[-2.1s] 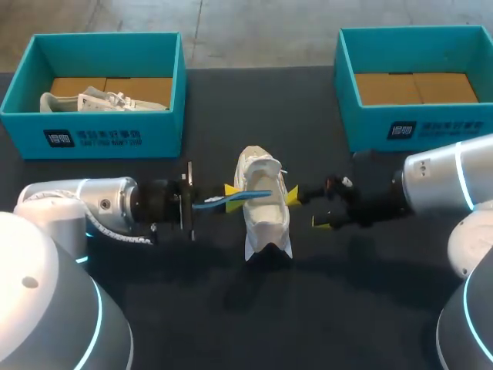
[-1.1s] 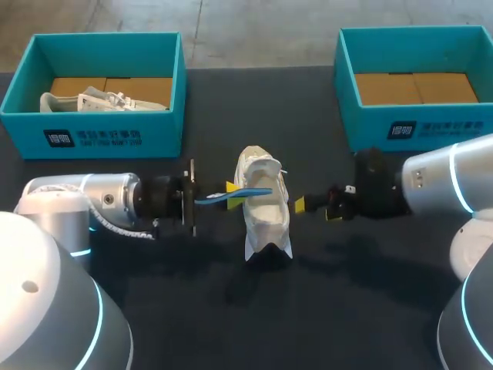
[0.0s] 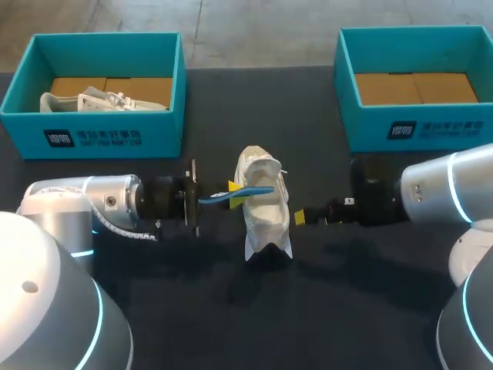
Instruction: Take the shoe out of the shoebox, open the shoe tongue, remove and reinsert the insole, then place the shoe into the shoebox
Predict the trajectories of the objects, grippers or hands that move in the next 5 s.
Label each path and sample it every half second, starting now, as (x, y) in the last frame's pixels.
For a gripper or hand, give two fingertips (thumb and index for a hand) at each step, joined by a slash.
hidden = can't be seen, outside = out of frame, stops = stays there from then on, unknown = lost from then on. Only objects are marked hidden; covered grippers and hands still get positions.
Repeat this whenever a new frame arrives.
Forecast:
black and blue insole: (237, 194) (238, 197) (236, 201) (238, 201) (246, 201) (256, 207) (258, 206) (259, 207) (260, 209) (261, 211) (262, 214)
robot's left gripper: (249, 193)/(249, 195) (249, 196)/(250, 199) (246, 199)/(247, 202) (248, 202)/(249, 204) (257, 202)/(257, 205) (264, 205)/(264, 208) (264, 203)/(264, 206) (265, 204)/(265, 207) (264, 204)/(264, 206) (265, 196)/(265, 207) (265, 195)/(265, 209)

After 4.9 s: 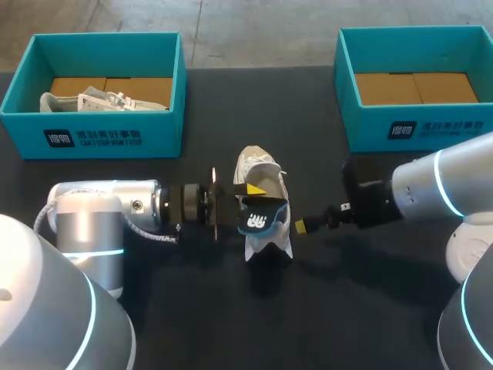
black and blue insole: (262, 214) (262, 211) (262, 209) (264, 207) (263, 208) (263, 207) (264, 205) (265, 203) stops
robot's left gripper: (265, 195)/(266, 209) (263, 194)/(263, 208) (262, 202)/(262, 205) (264, 201)/(264, 204) (266, 200)/(266, 205) (266, 191)/(266, 205) (265, 205)/(265, 207) (267, 206)/(267, 209) (268, 199)/(268, 210) (268, 196)/(267, 212) (267, 207)/(267, 210)

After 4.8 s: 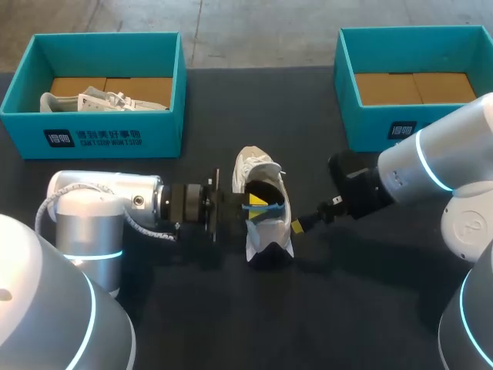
robot's left gripper: (267, 206)/(267, 209) (270, 207)/(270, 210) (268, 192)/(268, 211) (262, 203)/(261, 211) (266, 207)/(266, 210) (268, 197)/(267, 212) (267, 198)/(266, 208) (269, 209)/(269, 211) (272, 209)/(271, 211) (273, 192)/(270, 210) (269, 206)/(268, 210)

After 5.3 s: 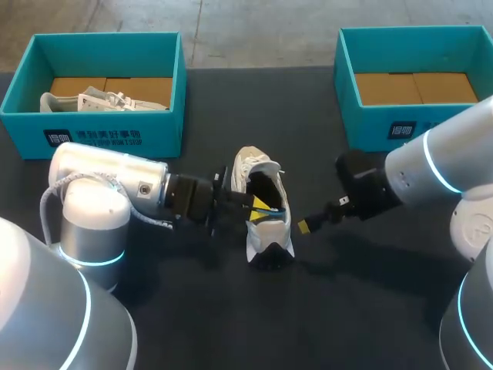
human hand: outside outside outside outside (323, 42)/(330, 51) (220, 61)/(227, 70) (166, 59)/(175, 67) (125, 57)/(133, 66) outside outside (21, 59)/(18, 67)
robot's left gripper: (268, 210)/(268, 213) (271, 201)/(269, 208) (269, 196)/(267, 206) (268, 210)/(268, 211) (268, 209)/(268, 211) (270, 185)/(263, 217) (263, 191)/(259, 207) (255, 208)/(255, 209) (254, 200)/(254, 201) (258, 200)/(257, 200) (257, 203)/(257, 204)
robot's right gripper: (302, 229)/(328, 217) (303, 229)/(329, 218) (302, 228)/(328, 217) (304, 227)/(330, 215) (303, 227)/(329, 215) (302, 227)/(328, 215) (301, 229)/(327, 217) (303, 230)/(328, 218) (308, 229)/(334, 215) (322, 224)/(348, 210) (341, 210)/(366, 199)

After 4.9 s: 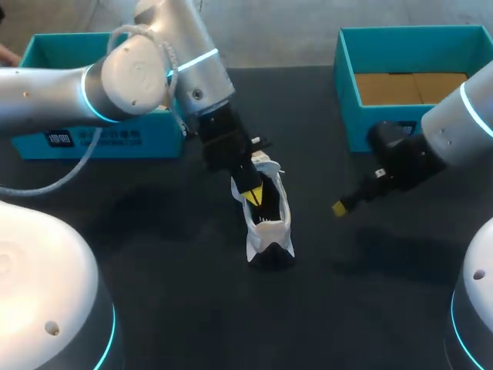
robot's left gripper: (258, 203)/(258, 203) (259, 207)/(258, 207) (262, 206)/(261, 206) (271, 209)/(270, 209) (271, 218)/(270, 218) (269, 228)/(268, 228) (271, 229)/(270, 229) (272, 224)/(271, 224) (272, 234)/(272, 234) (271, 229)/(271, 229) (273, 233)/(273, 233)
robot's right gripper: (337, 212)/(363, 200) (355, 202)/(380, 192) (376, 200)/(406, 191) (392, 205)/(423, 194) (404, 200)/(433, 189) (396, 197)/(420, 180) (391, 200)/(413, 181) (391, 200)/(413, 181) (389, 204)/(412, 185) (378, 218)/(399, 197) (368, 224)/(388, 203)

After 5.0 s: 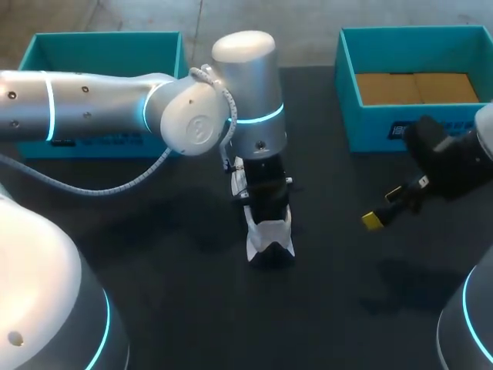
human hand: outside outside outside outside outside (33, 25)/(28, 34) (119, 24)/(114, 33) (249, 23)/(243, 32) (370, 22)/(364, 32) outside outside
robot's left gripper: (274, 232)/(273, 232) (271, 224)/(271, 224) (270, 233)/(270, 233) (272, 208)/(272, 208) (266, 197)/(266, 198) (258, 192)/(257, 192) (265, 190)/(249, 192) (280, 184)/(241, 191) (281, 175)/(241, 183) (282, 162)/(242, 170) (279, 146)/(238, 154)
robot's right gripper: (367, 223)/(388, 203) (360, 222)/(379, 198) (349, 234)/(369, 207) (351, 230)/(371, 205) (350, 231)/(371, 206) (352, 231)/(372, 207) (353, 232)/(374, 207) stops

